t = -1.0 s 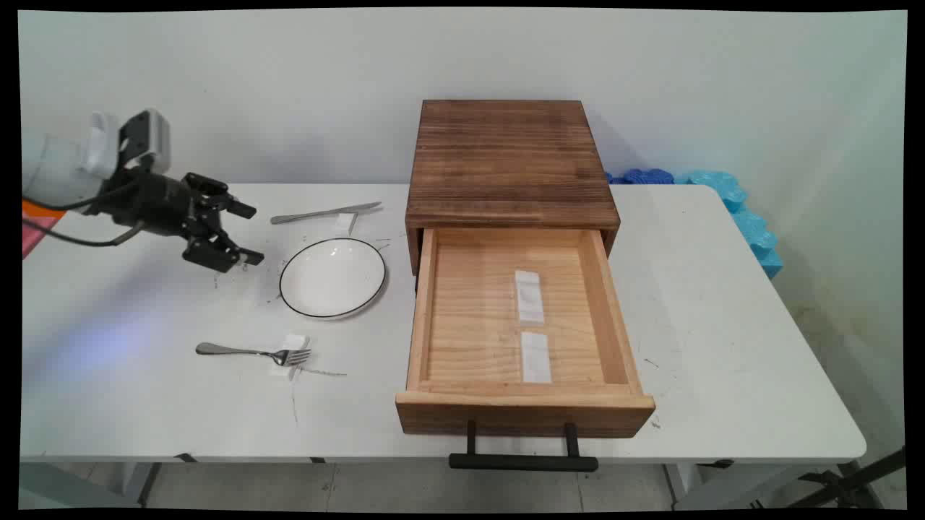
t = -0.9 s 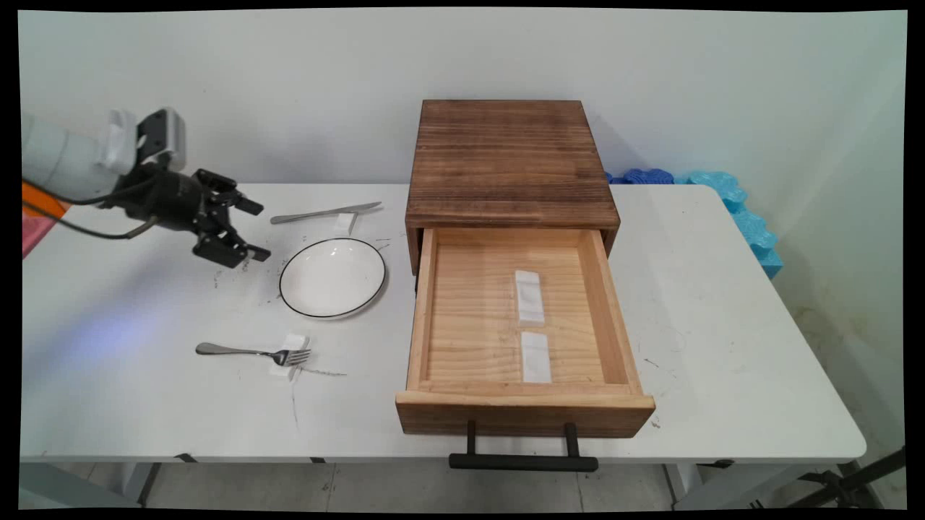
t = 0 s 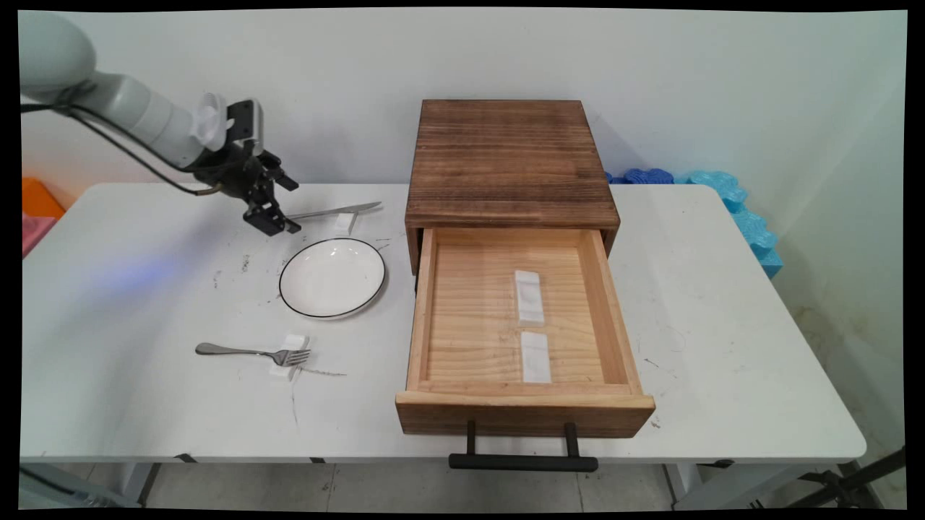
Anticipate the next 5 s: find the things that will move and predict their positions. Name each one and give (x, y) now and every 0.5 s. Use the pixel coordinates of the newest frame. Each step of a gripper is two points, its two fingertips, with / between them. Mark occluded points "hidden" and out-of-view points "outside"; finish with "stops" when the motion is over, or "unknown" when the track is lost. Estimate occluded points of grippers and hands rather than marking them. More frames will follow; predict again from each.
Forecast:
silver table knife: (327, 212) (327, 212) (327, 212) (327, 212) (327, 212) (327, 212) (326, 212) (323, 211) (321, 212) (317, 205) (309, 197)
black robot gripper: (299, 230)/(296, 186) (310, 226)/(310, 186) (321, 227)/(324, 189) (327, 228)/(331, 194) (328, 228)/(334, 194) (326, 227)/(332, 194) (324, 225)/(329, 199) (325, 217)/(326, 211) (323, 218)/(324, 212) (319, 210)/(320, 204) (312, 202)/(314, 196)

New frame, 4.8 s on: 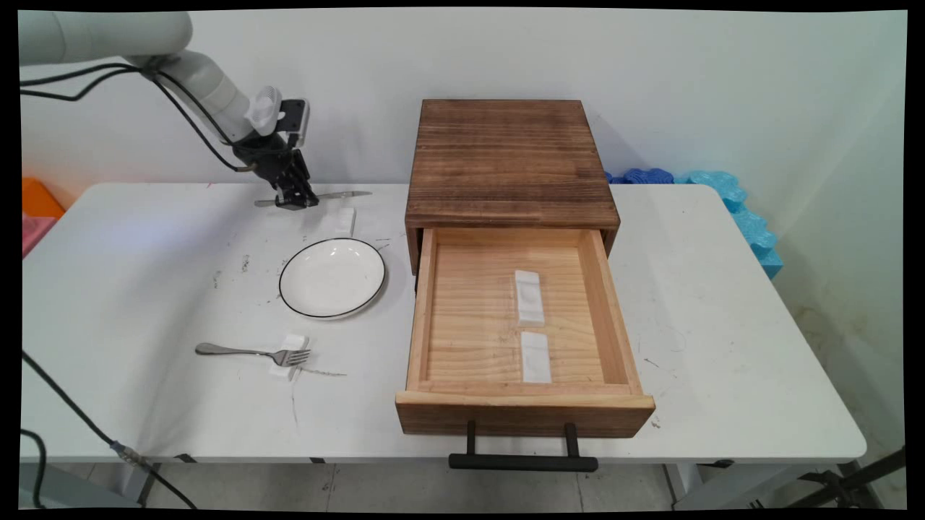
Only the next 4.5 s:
silver table knife: (312, 198) (305, 195) (320, 208) (364, 222) (419, 236) (464, 246) (495, 254) (512, 264) (520, 273) (512, 278)
black robot gripper: (315, 202)/(317, 196) (308, 201)/(310, 195) (322, 214)/(324, 207) (366, 229)/(367, 221) (419, 243)/(421, 236) (467, 253)/(468, 245) (499, 260)/(500, 253) (514, 269)/(515, 262) (519, 279)/(521, 271) (523, 294)/(523, 269)

